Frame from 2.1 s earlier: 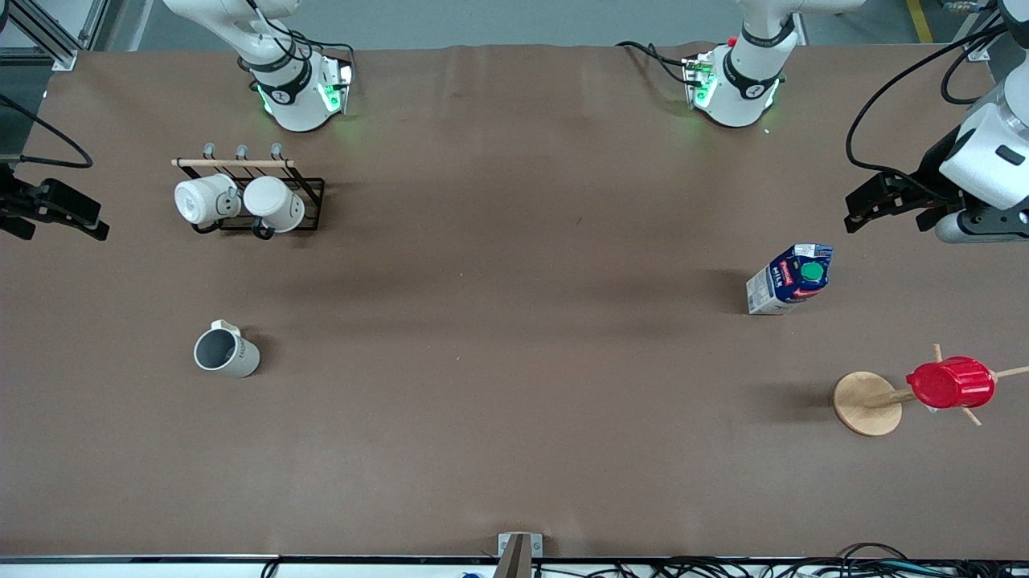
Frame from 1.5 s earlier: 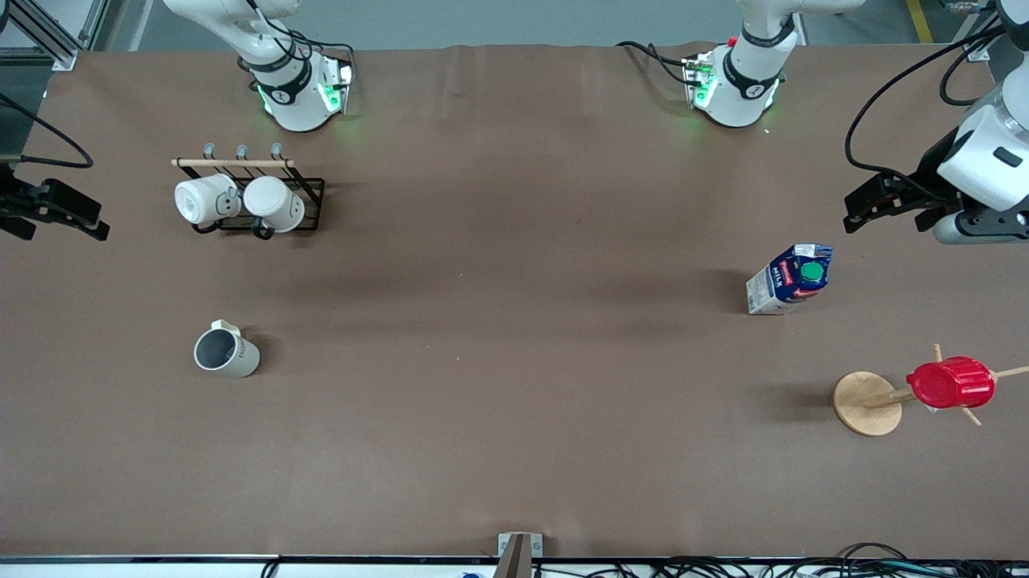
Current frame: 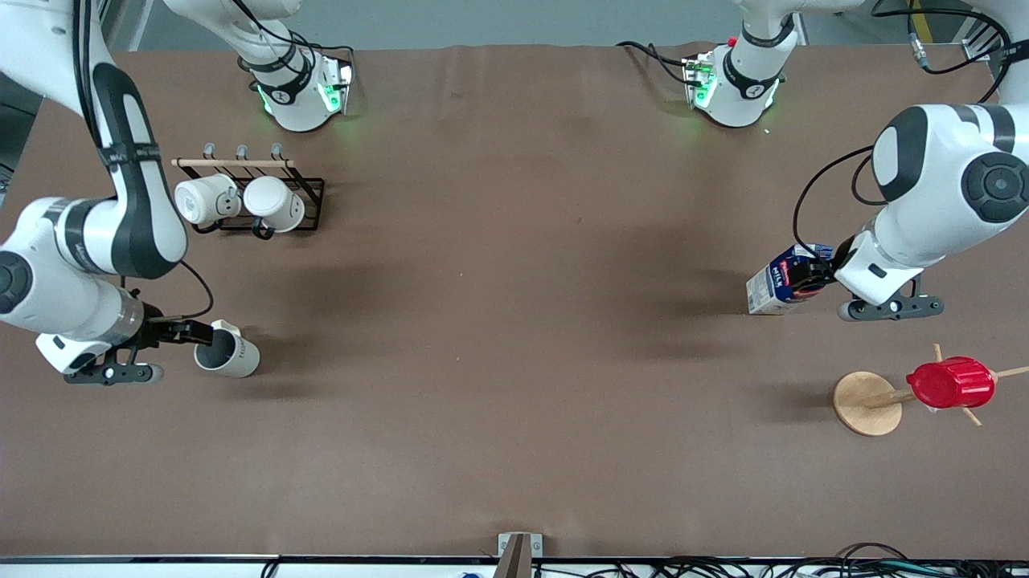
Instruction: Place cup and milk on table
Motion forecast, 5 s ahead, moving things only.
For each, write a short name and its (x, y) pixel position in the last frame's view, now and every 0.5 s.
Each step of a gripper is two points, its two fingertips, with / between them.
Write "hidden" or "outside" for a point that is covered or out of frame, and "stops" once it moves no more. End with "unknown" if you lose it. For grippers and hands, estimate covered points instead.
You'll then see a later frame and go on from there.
grey-white mug: (227, 350) (227, 350) (227, 350) (235, 344) (251, 335) (337, 313) (453, 289) (488, 287) (496, 286) (504, 284) (505, 284)
blue and white milk carton: (789, 279) (789, 279) (789, 279) (791, 279) (788, 280) (722, 283) (626, 288) (571, 281) hidden hidden hidden
robot's left gripper: (796, 287)/(847, 283) (786, 287)/(835, 284) (782, 282)/(829, 278) (788, 281)/(821, 279) (799, 277)/(819, 277) (733, 272)/(754, 274) (624, 280)/(644, 282) (568, 270)/(586, 272) (563, 272)/(582, 273) (554, 288)/(572, 289) (546, 281)/(565, 282)
robot's right gripper: (158, 341)/(207, 340) (180, 347)/(225, 344) (201, 346)/(233, 343) (219, 347)/(221, 347) (228, 335)/(230, 335) (321, 307)/(323, 308) (442, 277)/(443, 278) (476, 278)/(477, 279) (487, 276)/(488, 277) (485, 267)/(499, 277) (411, 270)/(451, 291)

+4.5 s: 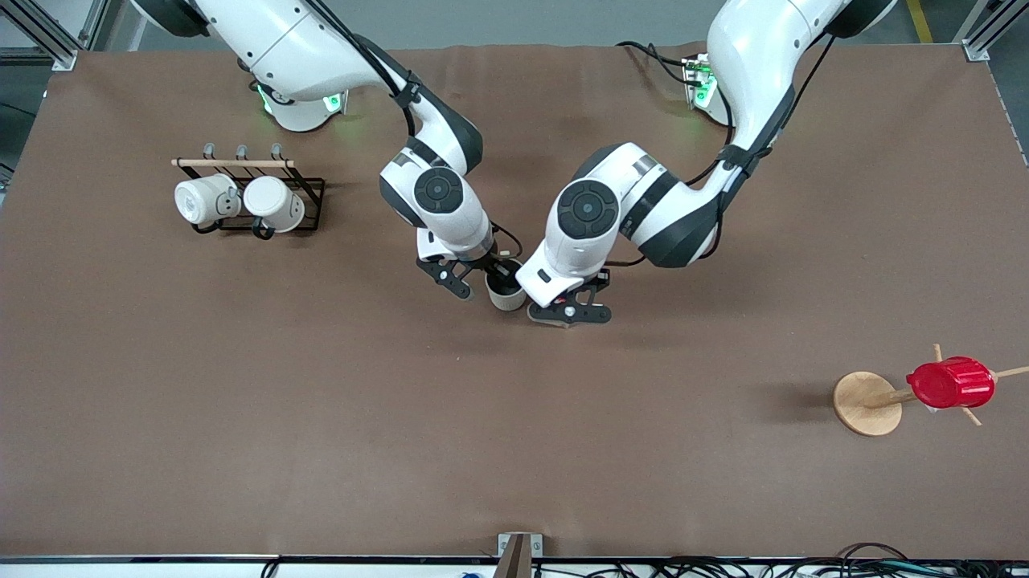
robot's left gripper: (553, 288)/(572, 289) (547, 281)/(565, 281) (547, 280)/(572, 280) (566, 287)/(618, 282) (671, 272)/(728, 266) (735, 261)/(795, 259) (786, 249)/(849, 250) (821, 224)/(886, 224) (816, 205)/(878, 206) (829, 206)/(892, 207) (834, 224)/(898, 225)
robot's right gripper: (484, 267)/(500, 277) (404, 270)/(445, 290) (234, 270)/(287, 278) (65, 266)/(132, 262) (18, 227)/(87, 230) (27, 228)/(95, 231) stops

